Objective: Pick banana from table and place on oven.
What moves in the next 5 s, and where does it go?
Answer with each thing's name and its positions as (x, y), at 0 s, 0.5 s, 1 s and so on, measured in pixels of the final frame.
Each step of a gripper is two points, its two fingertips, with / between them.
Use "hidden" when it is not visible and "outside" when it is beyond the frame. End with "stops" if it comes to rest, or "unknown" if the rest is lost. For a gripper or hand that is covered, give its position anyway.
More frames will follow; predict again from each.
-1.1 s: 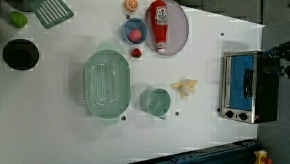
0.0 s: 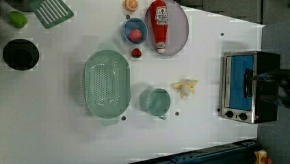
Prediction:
peeled toy banana: (185, 87) (185, 87) (185, 87) (190, 89) (198, 92) (207, 94) (244, 92) (286, 89) (281, 95) (274, 99) (271, 98)
robot gripper: (251, 78)/(261, 97) (217, 80)/(227, 96) (189, 82)/(200, 95) (190, 83)/(201, 95) (197, 85)/(207, 95) (204, 87)/(214, 95) outside outside (278, 88)/(287, 96) (274, 91)/(284, 99) (272, 85)/(283, 97)

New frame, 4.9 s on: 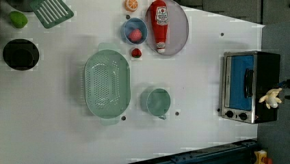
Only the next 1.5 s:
robot gripper: (273, 87)/(285, 97) (267, 82)/(279, 95) (260, 77)/(273, 93) (255, 73)/(267, 92)

